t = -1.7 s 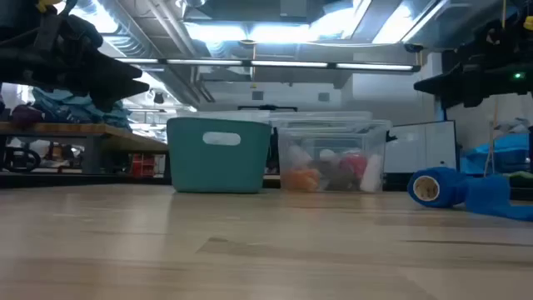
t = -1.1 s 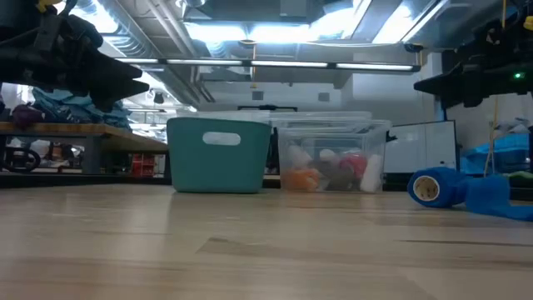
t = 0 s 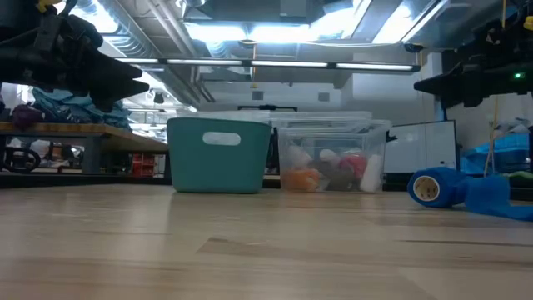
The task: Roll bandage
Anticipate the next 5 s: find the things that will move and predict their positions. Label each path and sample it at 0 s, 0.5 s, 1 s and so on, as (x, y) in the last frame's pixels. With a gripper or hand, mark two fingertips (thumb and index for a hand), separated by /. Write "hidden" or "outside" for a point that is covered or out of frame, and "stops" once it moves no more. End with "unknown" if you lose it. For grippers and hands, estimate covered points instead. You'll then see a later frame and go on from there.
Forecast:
blue bandage roll: (460, 192) (460, 192) (460, 192) (460, 192) (460, 192) (460, 192) (459, 192) (454, 191) (436, 190) (436, 189) (433, 186)
human hand: outside outside outside (144, 158)/(136, 166) outside outside outside (410, 153)/(414, 157) outside outside outside
robot's right gripper: (420, 86)/(420, 85) (420, 85)/(420, 85) (419, 82)/(420, 81) (418, 65)/(419, 66) (429, 45)/(417, 63) (446, 107)/(433, 123) (475, 157)/(465, 174) (463, 168)/(454, 186) (441, 164)/(430, 183) (441, 154)/(428, 176) (427, 149)/(416, 170)

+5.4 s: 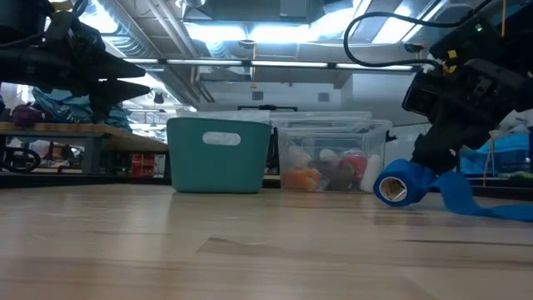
blue bandage roll: (432, 187) (426, 189) (386, 160) (306, 85) (285, 58) (269, 34) (271, 23) (274, 12) (275, 20) (275, 32) (280, 30)
robot's left gripper: (151, 95)/(147, 81) (151, 95)/(147, 81) (151, 95)/(147, 80) (158, 75)/(154, 56) (184, 65)/(180, 44) (251, 50)/(252, 34) (254, 57)/(256, 44) (255, 46)/(255, 45) (245, 57)/(245, 57) outside outside
robot's right gripper: (422, 152)/(413, 170) (416, 173)/(414, 177) (380, 123)/(380, 124) (321, 50)/(321, 50) (288, 18)/(288, 18) (287, 3)/(287, 4) outside outside outside (288, 32)/(288, 32) (296, 44)/(295, 44)

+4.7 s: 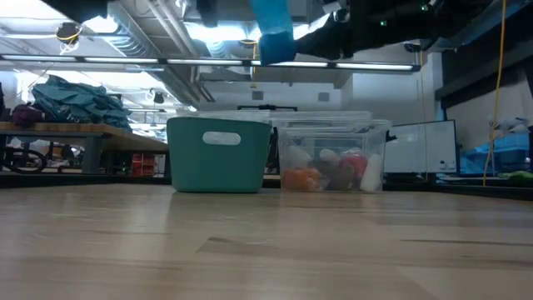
blue bandage roll: (275, 37) (284, 25) (290, 14) (288, 7) (283, 7) (279, 7) (274, 5) (274, 5) (274, 6) (274, 6) (274, 10)
robot's left gripper: outside outside (265, 3)/(265, 3) (258, 10)/(260, 5) (251, 32)/(260, 16) (246, 54)/(255, 43) (248, 48)/(254, 33) (251, 42)/(258, 27) (253, 38)/(259, 23) (262, 50)/(269, 37) (271, 35)/(274, 30)
robot's right gripper: (291, 44)/(291, 44) (303, 28)/(302, 29) (311, 2)/(310, 3) outside outside outside outside outside outside stops

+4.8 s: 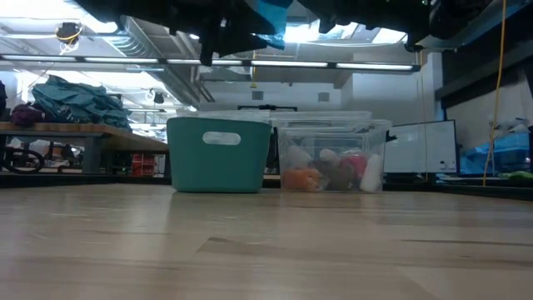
blue bandage roll: (274, 6) (274, 17) (276, 28) (279, 35) (280, 32) (288, 21) (294, 19) (289, 14) (288, 34) (289, 59) (289, 47)
robot's left gripper: (269, 43)/(276, 32) (274, 24)/(274, 24) (274, 12)/(275, 12) (276, 13)/(276, 13) (275, 13)/(277, 7) (276, 11)/(278, 1) (274, 22)/(278, 8) (274, 31)/(278, 18) (271, 29)/(276, 16) (252, 19)/(256, 6) (252, 24)/(255, 10)
robot's right gripper: outside outside (289, 37)/(289, 37) (294, 30)/(294, 30) (294, 22)/(294, 23) outside outside outside (299, 23)/(299, 23) (301, 61)/(300, 61) (305, 42)/(305, 41)

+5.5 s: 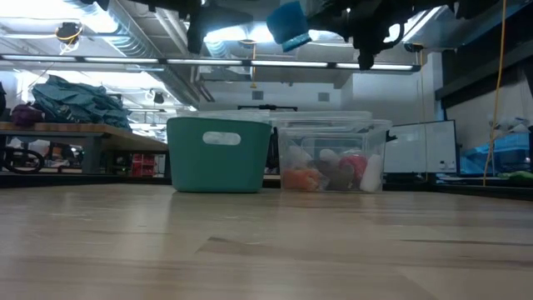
blue bandage roll: (288, 25) (287, 15) (285, 5) (282, 2) (278, 3) (270, 9) (267, 26) (285, 86) (302, 146) (307, 172) (303, 174)
robot's left gripper: (254, 16)/outside (267, 11)/outside outside outside outside outside (262, 0)/outside (306, 50)/(306, 50) (314, 131)/(314, 130) (304, 161)/(305, 159) (298, 172)/(307, 155)
robot's right gripper: (303, 22)/(302, 21) (300, 3)/(300, 2) outside outside (299, 2)/outside (332, 27)/(326, 9) (342, 33)/(339, 16) (341, 32)/(339, 16) (335, 35)/(334, 18) (335, 44)/(333, 27) (335, 44)/(332, 27)

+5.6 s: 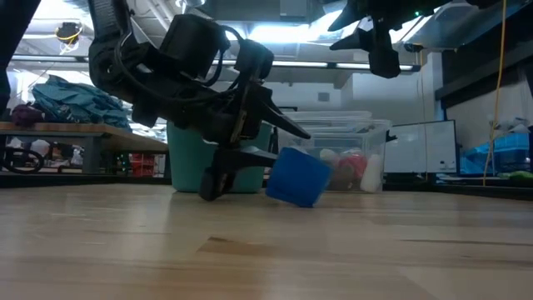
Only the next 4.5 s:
blue bandage roll: (298, 178) (293, 178) (288, 179) (267, 179) (253, 178) (257, 179) stops
teal plastic basket: (219, 155) (218, 155) (217, 155) (212, 155) (208, 155) stops
robot's left gripper: (297, 169)/(307, 143) (294, 171)/(304, 147) (279, 183)/(289, 159) (244, 170)/(252, 155) (231, 172)/(239, 157) (229, 140)/(235, 124) (150, 103)/(154, 86) outside outside outside

